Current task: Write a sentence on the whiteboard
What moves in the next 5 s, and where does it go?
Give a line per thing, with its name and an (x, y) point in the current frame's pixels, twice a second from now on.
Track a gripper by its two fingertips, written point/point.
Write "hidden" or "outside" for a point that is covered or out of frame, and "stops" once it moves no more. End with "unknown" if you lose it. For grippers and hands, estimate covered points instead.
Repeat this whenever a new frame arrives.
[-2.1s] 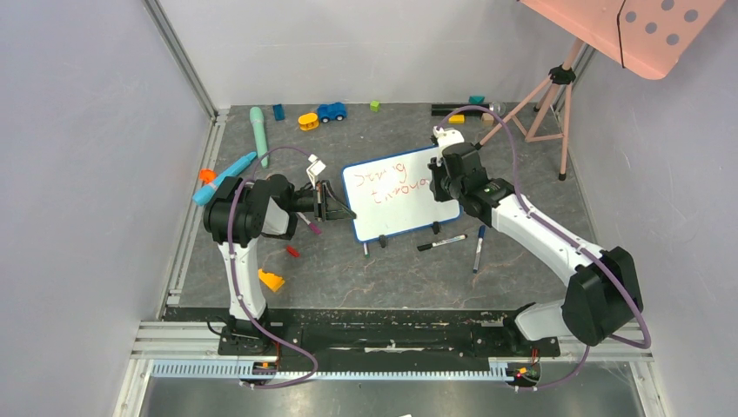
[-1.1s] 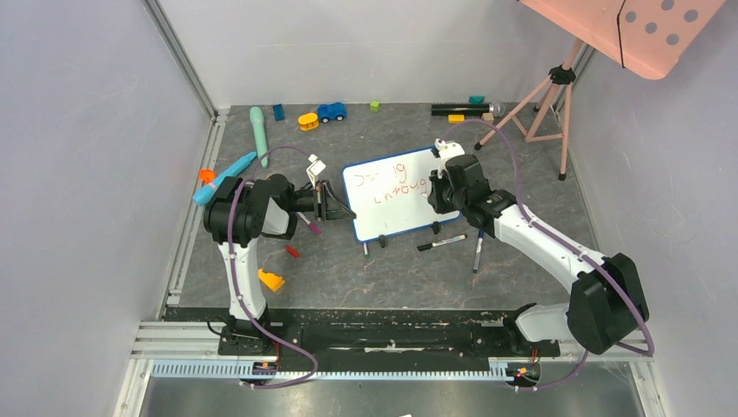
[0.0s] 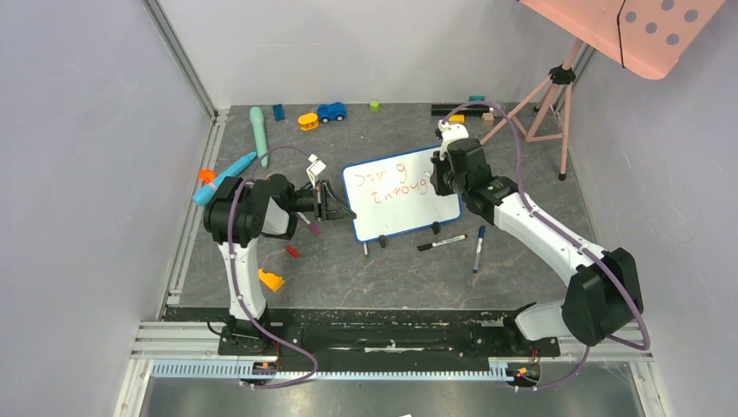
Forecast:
red marker: (434, 176) (436, 184) (436, 184) (437, 186) (438, 187) (440, 185) (442, 181) (437, 184) (425, 194) (423, 197) (421, 201)
robot's right gripper: (435, 178)/(436, 178) (437, 189)/(438, 188) (436, 189)/(438, 189) (436, 185)/(438, 185) (440, 193)/(441, 192) (445, 182)/(447, 181) (440, 183)/(442, 182) (432, 187)/(434, 187) (424, 196)/(426, 195) (422, 198)/(423, 198) (419, 200)/(421, 200)

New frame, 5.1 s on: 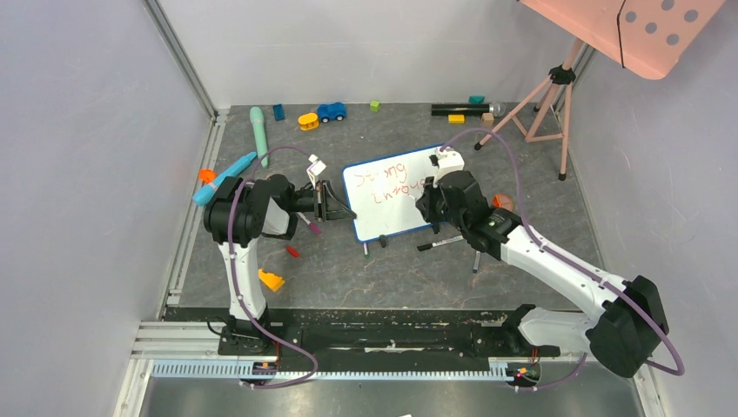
red marker: (421, 202) (416, 206) (409, 212) (402, 217) (398, 215) (396, 213) (393, 211) (394, 211) (397, 214) stops
robot's right gripper: (420, 202)/(421, 202) (423, 209)/(425, 209) (420, 216)/(421, 215) (401, 220)/(402, 219) (398, 217)/(399, 216) (397, 214)/(399, 213) (399, 213)/(400, 212) (398, 213)/(400, 212) (400, 214)/(402, 213) (401, 219)/(403, 218) (401, 220)/(402, 220)

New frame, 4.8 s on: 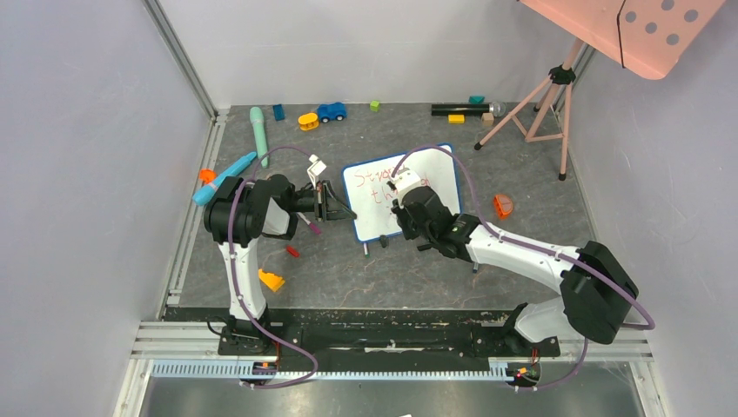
red marker: (398, 218) (399, 216) (399, 215) (400, 213) (402, 211) (404, 209) (406, 207) (404, 204) (404, 205) (408, 214) (410, 218)
robot's right gripper: (401, 220)/(403, 219) (401, 226)/(403, 225) (401, 219)/(403, 218) (403, 213)/(405, 212) (404, 214)/(405, 213) (406, 213)/(408, 212) (410, 209)/(412, 208) (405, 204)/(407, 203) (405, 205)/(407, 204) (408, 216)/(410, 215) (412, 222)/(413, 221)

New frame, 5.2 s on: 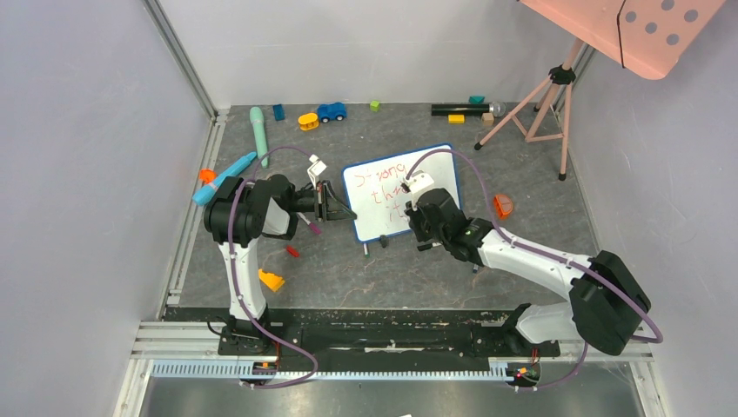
red marker: (411, 219) (416, 213) (423, 210) (426, 208) (424, 207) (424, 211) (425, 213) (424, 207) stops
robot's right gripper: (413, 222)/(414, 221) (415, 214)/(417, 213) (425, 209)/(427, 208) (426, 210)/(428, 210) (425, 211)/(427, 210) (423, 216)/(424, 215) (425, 219)/(427, 218) (425, 212)/(427, 211) (426, 213)/(427, 212) (429, 216)/(430, 215) (428, 202)/(429, 202)

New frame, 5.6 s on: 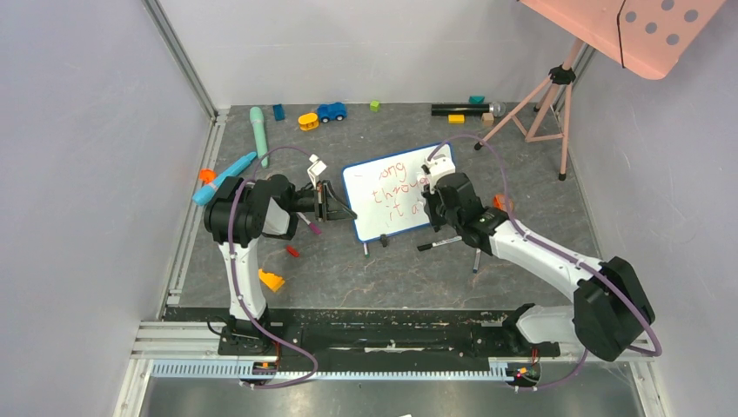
red marker: (428, 205) (431, 210) (431, 199) (432, 200) (435, 208) (437, 208) (439, 208) (438, 207) (440, 206) (442, 204) (444, 202)
robot's right gripper: (428, 207)/(430, 207) (430, 216)/(432, 216) (432, 200)/(434, 199) (432, 202)/(433, 201) (434, 215)/(435, 214) (438, 210)/(440, 209) (438, 214)/(440, 213) (438, 213)/(440, 213) (438, 212)/(440, 212) (440, 211)/(441, 211) (444, 203)/(446, 202)

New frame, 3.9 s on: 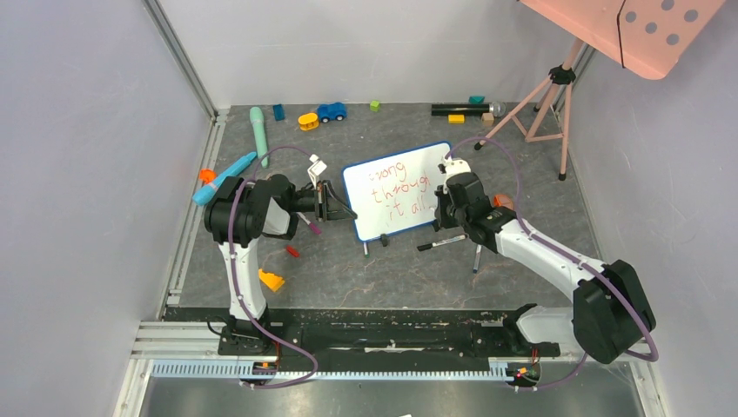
red marker: (439, 206) (442, 204) (444, 202) (446, 201) (445, 196) (444, 190) (446, 187) (451, 185) (452, 187) stops
robot's left gripper: (358, 215)/(358, 215) (358, 215)/(358, 216) (355, 219)/(353, 224) (352, 219)/(351, 229) (350, 218)/(350, 230) (334, 203)/(344, 221) (311, 196)/(331, 203) (253, 195)/(277, 178) (261, 230)/(283, 208) (284, 245)/(307, 226) (285, 254)/(304, 237)
robot's right gripper: (438, 212)/(440, 212) (439, 212)/(440, 212) (444, 203)/(446, 202) (445, 202)/(447, 201) (444, 197)/(446, 197) (442, 190)/(444, 189) (445, 186)/(447, 186) (452, 182)/(454, 182) (450, 188)/(452, 187) stops

